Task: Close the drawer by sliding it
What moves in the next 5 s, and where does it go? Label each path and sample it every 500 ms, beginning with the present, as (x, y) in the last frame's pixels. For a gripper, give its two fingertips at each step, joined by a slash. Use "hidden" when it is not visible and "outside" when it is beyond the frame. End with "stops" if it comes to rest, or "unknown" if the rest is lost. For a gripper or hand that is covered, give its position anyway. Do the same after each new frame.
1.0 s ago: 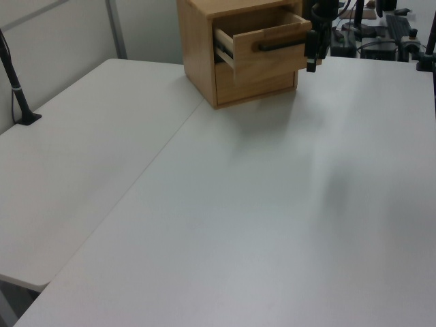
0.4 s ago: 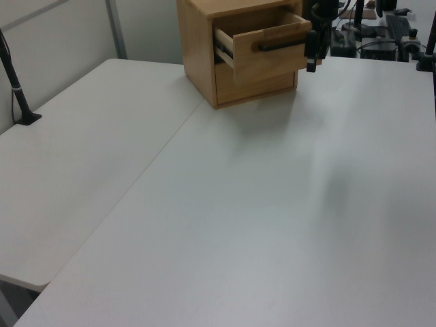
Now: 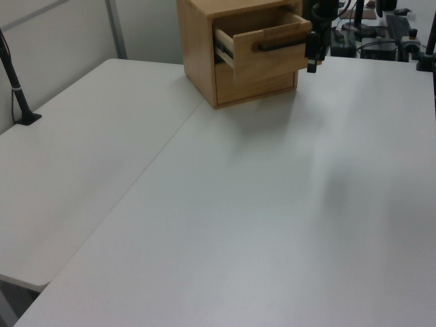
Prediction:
wooden drawer with black handle: (269, 44) (269, 44) (269, 44) (269, 44) (269, 44) (265, 41) (257, 35) stops
gripper: (320, 60)/(312, 72) (316, 71)/(315, 72) (313, 79)/(313, 79) (300, 79)/(299, 80) (289, 70)/(288, 70) (275, 57)/(274, 57) (264, 43)/(263, 43) (259, 38)/(258, 38) (258, 40)/(258, 40) (269, 64)/(269, 64) (305, 67)/(304, 67)

